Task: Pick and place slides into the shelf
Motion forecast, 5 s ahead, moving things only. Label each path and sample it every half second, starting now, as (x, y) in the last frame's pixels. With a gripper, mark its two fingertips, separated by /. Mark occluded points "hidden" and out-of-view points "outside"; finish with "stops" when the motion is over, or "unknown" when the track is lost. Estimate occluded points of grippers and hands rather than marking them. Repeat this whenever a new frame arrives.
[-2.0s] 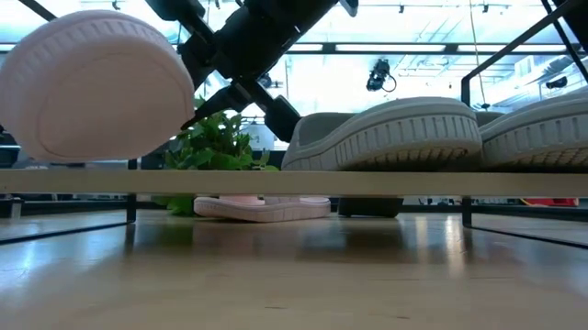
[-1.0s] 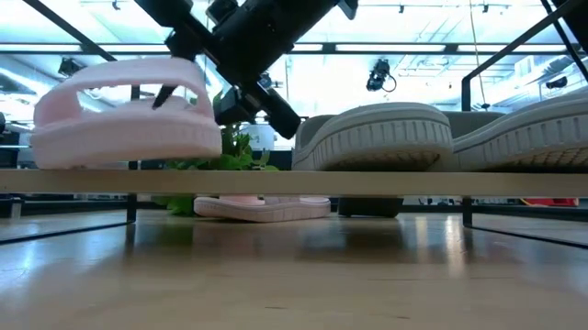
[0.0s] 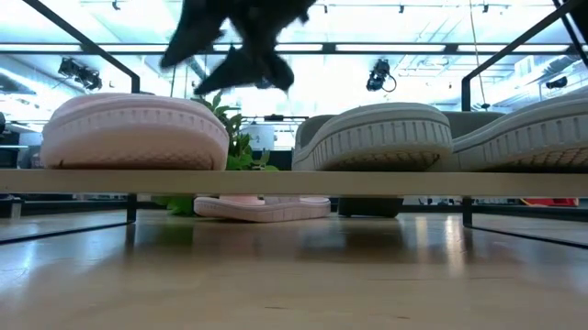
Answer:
pink slide sandal: (135, 133) (135, 133) (135, 133) (135, 133) (135, 133) (134, 133) (131, 131) (155, 123) (156, 97) (155, 89) (175, 91)
robot's right gripper: (163, 64)/(195, 90) (185, 16)/(204, 35) (190, 76)/(192, 68) (233, 111)/(215, 89) (217, 92)/(200, 75) (178, 107)/(171, 87) (167, 97)/(166, 90) (174, 71)/(174, 71) (184, 37)/(184, 37) (185, 46)/(185, 46) (203, 52)/(203, 52)

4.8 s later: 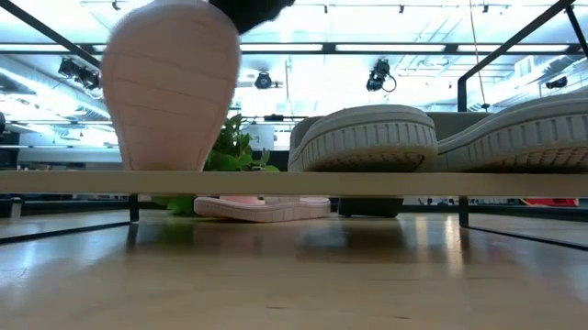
pink slide sandal: (169, 90) (184, 92) (157, 101) (130, 110) (106, 128) (92, 139) stops
robot's right gripper: (201, 52)/(201, 52) (217, 46)/(217, 46) (193, 30)/(193, 30) (154, 62)/(154, 62) (123, 65)/(123, 65) (120, 41)/(132, 46) (252, 54)/(262, 62) (260, 94)/(273, 111) (278, 136)/(295, 150) (270, 158)/(289, 169) (270, 175)/(291, 184)

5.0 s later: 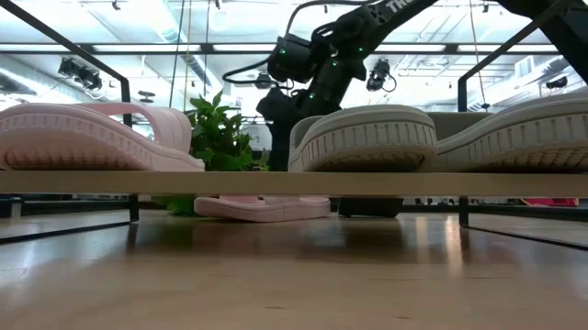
green leafy plant: (213, 159) (213, 159) (213, 159) (216, 159) (218, 159) (221, 159) (225, 159) (228, 160) stops
black container: (370, 196) (370, 196) (370, 196) (374, 196) (379, 196) (384, 197) stops
robot's right gripper: (270, 175)/(291, 184) (267, 181)/(287, 191) (272, 193)/(274, 194) (265, 183)/(266, 183) (269, 181)/(270, 181) (264, 177)/(264, 178) (264, 177)/(265, 178) (267, 176)/(267, 177) (266, 180)/(267, 180) (263, 185)/(264, 185) (253, 179)/(253, 179)

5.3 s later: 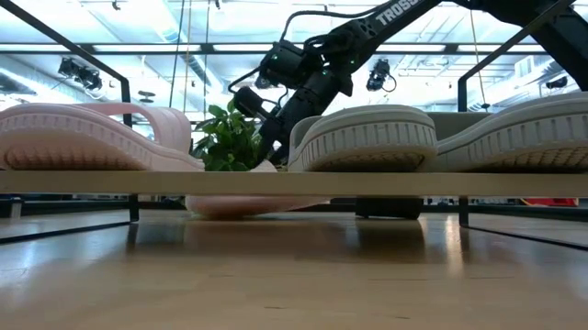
pink slide sandal: (258, 192) (255, 159) (252, 126) (250, 88) (250, 42) (220, 39) (194, 37) (196, 45) (208, 59) (222, 79) (210, 88)
green leafy plant: (232, 162) (239, 165) (246, 167) (247, 168) (240, 165) stops
robot's right gripper: (251, 175)/(252, 175) (250, 157)/(251, 157) (251, 130)/(251, 131) (254, 31)/(254, 32) outside outside/(256, 0) outside outside (248, 11)/(247, 13) (253, 33)/(253, 35) (245, 44)/(244, 46)

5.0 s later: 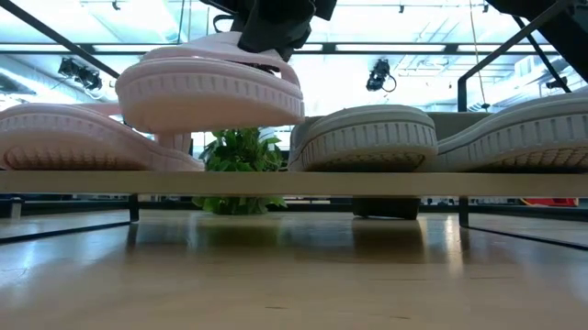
pink slide sandal: (92, 139) (88, 140) (82, 140) (75, 140) stops
pink slide sandal: (210, 88) (210, 102) (205, 117) (197, 131) (202, 132) (208, 133) stops
robot's left gripper: outside outside outside outside outside outside outside outside outside outside (120, 5)/(120, 5)
robot's right gripper: (245, 44)/(244, 46) (240, 59)/(240, 61) (236, 71)/(236, 72) (234, 95)/(228, 107) (241, 86)/(234, 104) (254, 67)/(247, 87) (310, 27)/(309, 31) (312, 23)/(312, 23) (312, 23)/(312, 23) outside outside

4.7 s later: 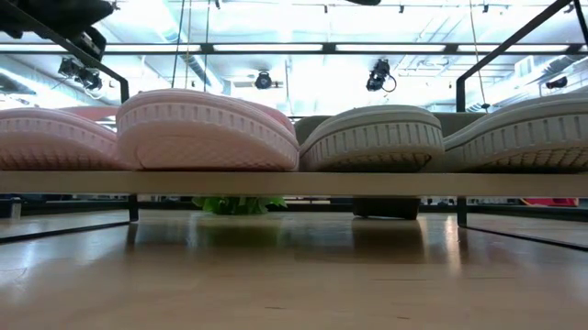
robot's left gripper: (111, 9)/(110, 8) (123, 17)/(123, 17) (135, 38)/(135, 38) (142, 54)/(142, 53) (146, 61)/(146, 61) (144, 50)/(143, 48) stops
robot's right gripper: outside outside outside outside outside outside outside (337, 23)/(337, 23) (443, 28)/(443, 28) (484, 25)/(484, 25) (479, 49)/(479, 49)

